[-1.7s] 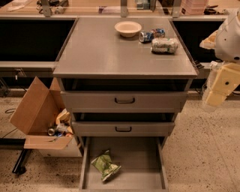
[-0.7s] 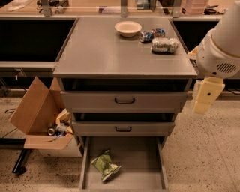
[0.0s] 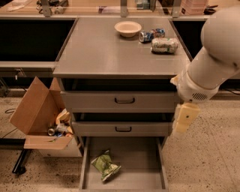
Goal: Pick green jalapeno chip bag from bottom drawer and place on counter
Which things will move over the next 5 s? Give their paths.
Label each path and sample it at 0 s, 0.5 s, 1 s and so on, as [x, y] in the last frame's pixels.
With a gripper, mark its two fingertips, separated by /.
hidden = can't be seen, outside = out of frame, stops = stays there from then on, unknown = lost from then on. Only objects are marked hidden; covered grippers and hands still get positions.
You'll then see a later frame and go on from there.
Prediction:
robot gripper with yellow fingers: [178, 135]/[171, 81] [170, 144]/[164, 93] [160, 151]/[155, 103] [149, 158]/[146, 112] [138, 164]/[136, 121] [136, 166]/[134, 124] [130, 170]/[130, 130] [122, 174]/[124, 137] [117, 177]/[118, 141] [114, 178]/[116, 144] [112, 178]/[115, 146]

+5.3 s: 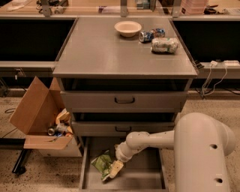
green jalapeno chip bag: [106, 165] [106, 165] [106, 165] [106, 165] [105, 164] [106, 162] [110, 160] [109, 155] [110, 154] [112, 154] [110, 152]
robot gripper with yellow fingers: [111, 177]/[115, 147] [109, 178]/[114, 148] [108, 178]/[113, 150] [109, 179]/[114, 153] [108, 177]/[112, 158] [108, 173]/[111, 163] [111, 167]/[112, 162] [111, 163]/[112, 159] [113, 162]/[113, 158] [115, 163]/[115, 159] [113, 161]/[114, 157]

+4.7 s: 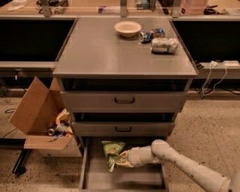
green jalapeno chip bag: [113, 154] [109, 151] [104, 148] [99, 143] [91, 134] [84, 126] [88, 112] [96, 95] [97, 85] [99, 78] [99, 62]
robot gripper with yellow fingers: [115, 163]/[116, 159] [112, 161]/[113, 156] [109, 159]/[110, 153] [104, 155]/[105, 148] [97, 147]/[97, 140] [89, 139]/[90, 132] [92, 126]/[93, 119] [99, 110]/[100, 102] [101, 99]/[102, 92] [102, 93]/[103, 85] [102, 77]/[104, 69]

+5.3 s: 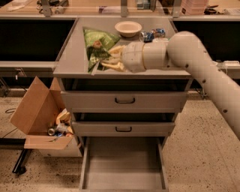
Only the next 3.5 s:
green jalapeno chip bag: [99, 48] [108, 34] [119, 30] [124, 36] [126, 42] [128, 43] stops
robot gripper with yellow fingers: [101, 63]/[104, 55] [108, 47]/[111, 39] [116, 40]/[120, 33] [122, 43]/[126, 36] [121, 47]/[127, 39] [122, 58]/[133, 29] [122, 61]/[134, 24] [123, 59]/[136, 20]

